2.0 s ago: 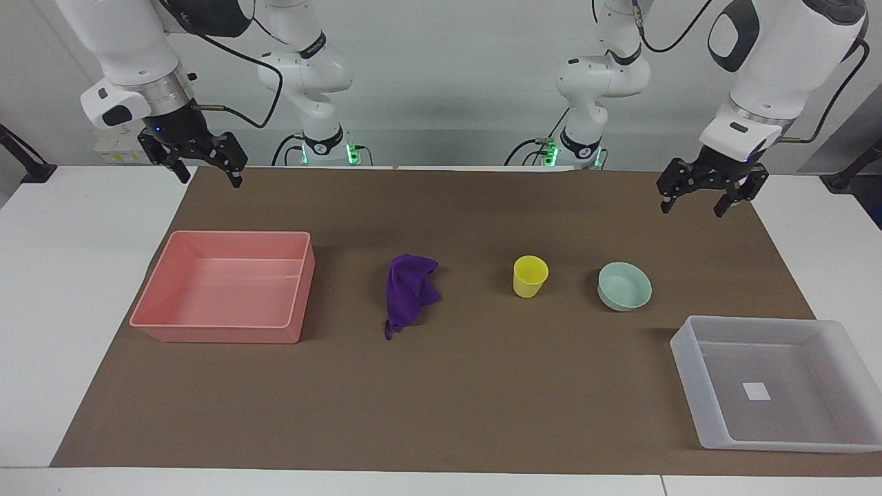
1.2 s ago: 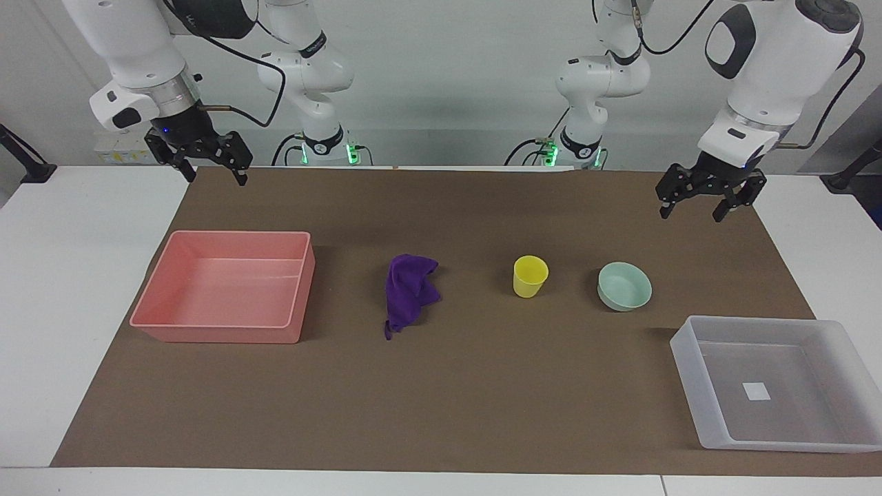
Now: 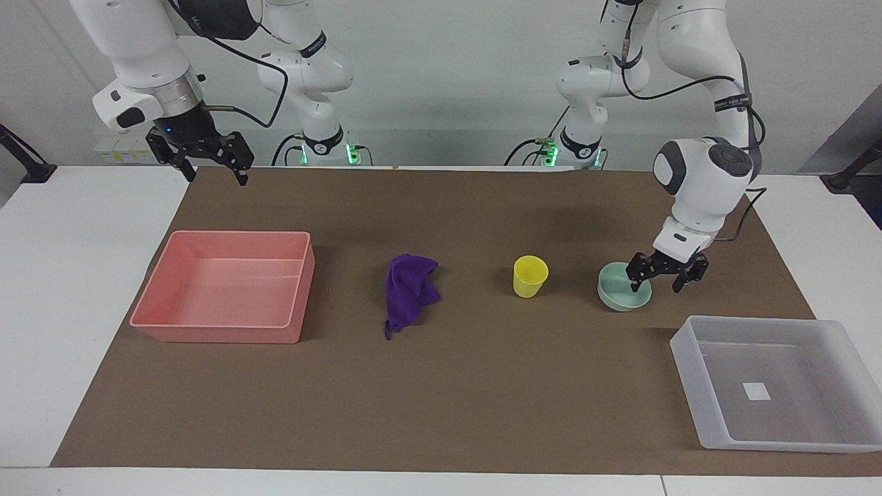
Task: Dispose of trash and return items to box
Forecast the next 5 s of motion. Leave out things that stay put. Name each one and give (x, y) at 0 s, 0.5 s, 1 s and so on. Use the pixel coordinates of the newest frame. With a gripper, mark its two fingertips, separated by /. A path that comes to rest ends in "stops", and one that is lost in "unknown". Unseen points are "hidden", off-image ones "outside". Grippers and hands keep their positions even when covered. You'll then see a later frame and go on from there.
purple cloth: (409, 291) (409, 291) (409, 291) (409, 291) (409, 291) (409, 291) (409, 291) (410, 291) (411, 293) (393, 281) (368, 259)
pale green bowl: (624, 287) (624, 287) (618, 289) (666, 297) (731, 335) (769, 376) (767, 379) (758, 383) stops
robot's left gripper: (637, 291)/(675, 291) (628, 292)/(652, 292) (640, 294)/(641, 294) (689, 295)/(690, 295) (763, 340)/(764, 340) (794, 375)/(795, 375) (788, 380)/(789, 380) (779, 380)/(794, 377) (752, 334)/(799, 333) (598, 287)/(642, 288) (534, 276)/(572, 279)
robot's right gripper: (194, 178)/(243, 182) (199, 180)/(248, 183) (253, 202)/(301, 201) (298, 221)/(343, 218) (341, 249)/(385, 242) (361, 263)/(403, 256) (381, 283)/(420, 275) (386, 287)/(421, 280) (405, 283)/(410, 282) (396, 264)/(398, 264) (368, 246)/(369, 246)

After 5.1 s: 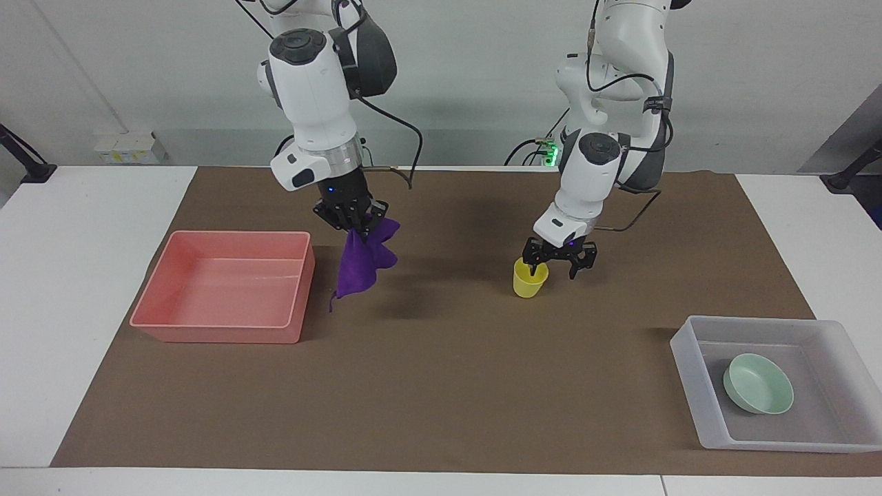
purple cloth: (365, 256) (305, 234) (249, 230) (227, 253) (240, 279) (248, 288) stops
yellow cup: (531, 276) (531, 276) (553, 280) (650, 301) (736, 329) (770, 365) (774, 370) (760, 374) stops
robot's left gripper: (533, 275)/(570, 278) (542, 279)/(547, 279) (565, 280)/(566, 280) (665, 300)/(666, 300) (761, 327)/(762, 327) (792, 364)/(793, 363) (796, 368)/(798, 368) (779, 374)/(780, 373) (767, 370)/(796, 367) (741, 325)/(789, 327) (689, 261)/(738, 265)
robot's right gripper: (361, 243)/(362, 243) (296, 222)/(298, 222) (241, 217)/(243, 217) (219, 240)/(221, 240) (234, 268)/(235, 269) (235, 279)/(247, 281) (218, 270)/(257, 275) (213, 245)/(255, 249) (225, 218)/(269, 224) (203, 172)/(251, 179) (198, 165)/(247, 170)

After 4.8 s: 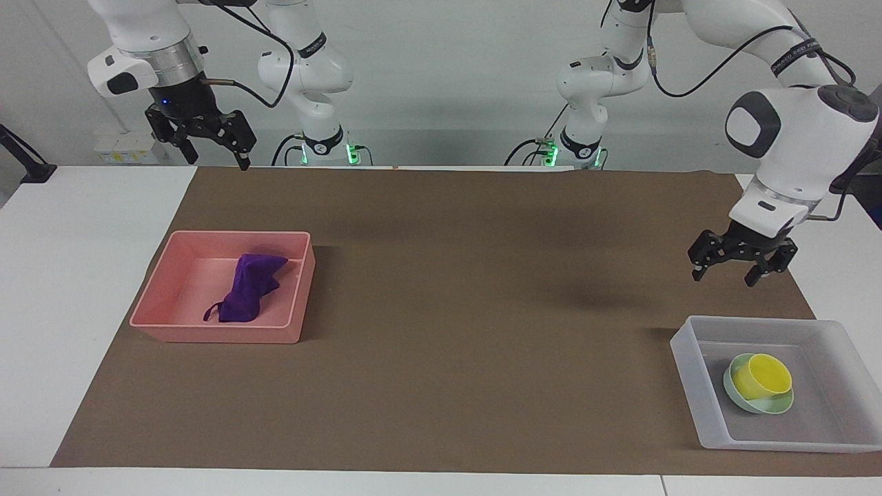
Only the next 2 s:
robot's left gripper: (701, 279)/(750, 283) (667, 236)/(717, 241) (668, 206)/(720, 211) (671, 191)/(723, 197) (685, 180)/(737, 185)

